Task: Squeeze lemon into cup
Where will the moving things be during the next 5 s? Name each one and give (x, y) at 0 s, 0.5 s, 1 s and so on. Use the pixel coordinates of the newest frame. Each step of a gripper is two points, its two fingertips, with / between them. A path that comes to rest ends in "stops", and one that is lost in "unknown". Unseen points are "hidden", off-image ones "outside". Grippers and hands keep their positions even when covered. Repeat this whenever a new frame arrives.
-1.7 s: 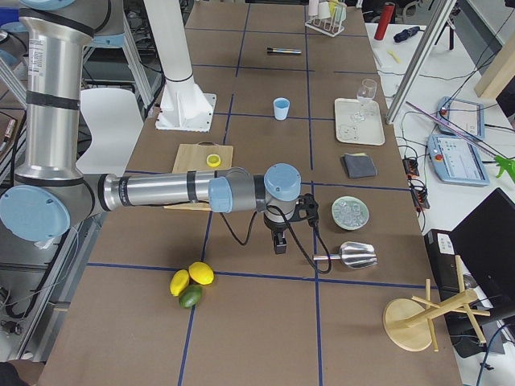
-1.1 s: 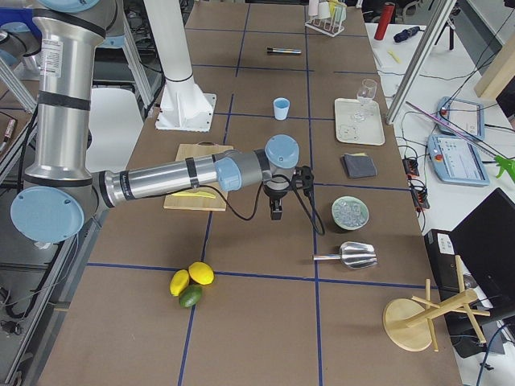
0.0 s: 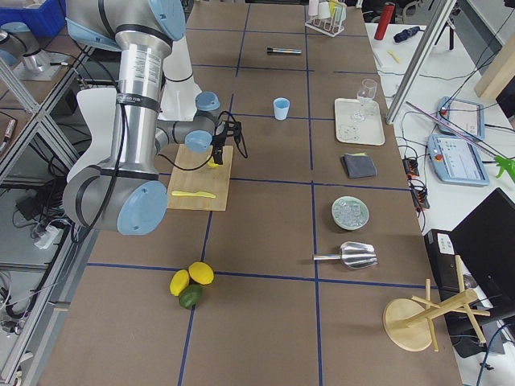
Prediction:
yellow lemon slice: (213, 160) (214, 160) (214, 160) (214, 160) (214, 160) (214, 161) (215, 159) (217, 157) (219, 153) (234, 137) (255, 116)
robot's right gripper: (223, 146)/(221, 163) (213, 149)/(211, 166) (209, 150)/(207, 167) (210, 150)/(208, 166) (214, 153)/(211, 168) (216, 155)/(213, 168) (217, 156)/(215, 166) (220, 156)/(218, 165) (221, 153)/(220, 162) (227, 141)/(225, 150) (248, 118)/(246, 128)

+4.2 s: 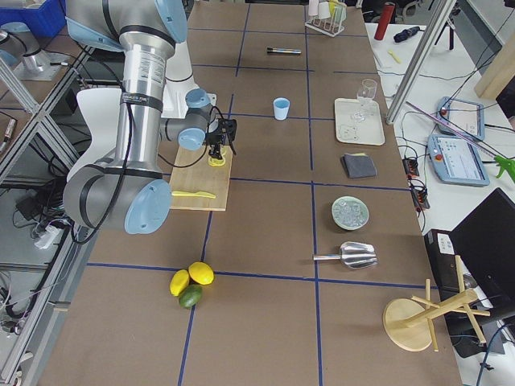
yellow lemon slice: (220, 151) (241, 130) (262, 109) (275, 98) (280, 97) hidden hidden hidden hidden hidden hidden
robot's left gripper: outside outside outside outside outside outside outside (294, 15)/(293, 21) (292, 44)/(291, 51) (289, 48)/(289, 54) (290, 49)/(289, 52)
robot's right gripper: (222, 150)/(220, 159) (232, 134)/(230, 144) (257, 109)/(255, 119) (279, 91)/(275, 101) (284, 92)/(280, 102) (283, 96)/(279, 106) (284, 92)/(277, 106) (284, 103)/(278, 119) (280, 121)/(276, 137) stops

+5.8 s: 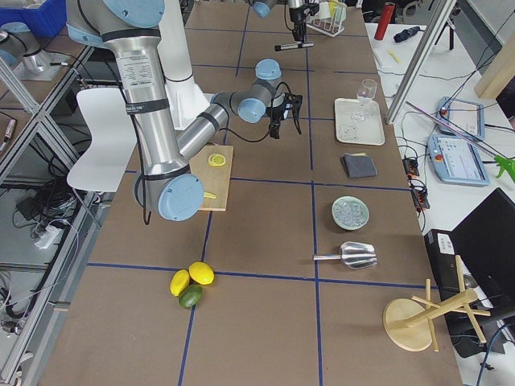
metal muddler with black tip: (294, 46) (292, 55) (291, 64) (290, 71) (288, 78) (287, 84) (286, 91) (284, 96) (283, 94) (291, 67) (293, 59)
robot's left gripper: (302, 44)/(301, 46) (303, 51)/(300, 53) (300, 58)/(296, 60) (293, 61)/(290, 63) (293, 68)/(290, 70) (294, 74)/(291, 76) (294, 81)/(291, 84) (290, 86)/(287, 88) (289, 84)/(286, 87) (298, 58)/(294, 61) (304, 44)/(300, 46)
robot's right gripper: (281, 121)/(277, 138) (282, 129)/(277, 147) stops

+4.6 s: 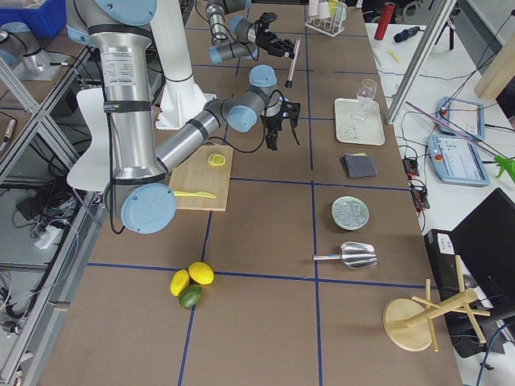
metal muddler with black tip: (293, 63) (293, 59) (292, 55) (290, 50) (280, 43) (276, 42) (276, 46) (276, 50) stops
robot's left gripper: (300, 53)/(296, 55) (303, 45)/(300, 47) (307, 46)/(304, 48) (296, 45)/(294, 47) (285, 37)/(284, 39) (282, 38)/(282, 40) (285, 43)/(284, 46) (282, 48)/(281, 50) stops

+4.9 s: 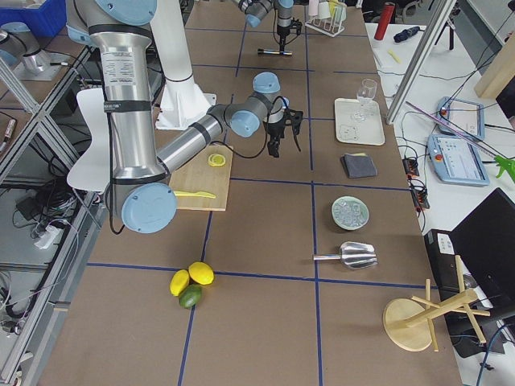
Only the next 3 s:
robot's left gripper: (281, 48)/(280, 52) (281, 42)/(280, 51) (284, 24)/(281, 31) outside/(279, 3) outside outside outside
robot's right gripper: (281, 139)/(276, 157) (281, 138)/(276, 156) (287, 147)/(284, 167) (290, 173)/(290, 195) (269, 209)/(272, 234) (261, 218)/(265, 244) (264, 221)/(267, 247)

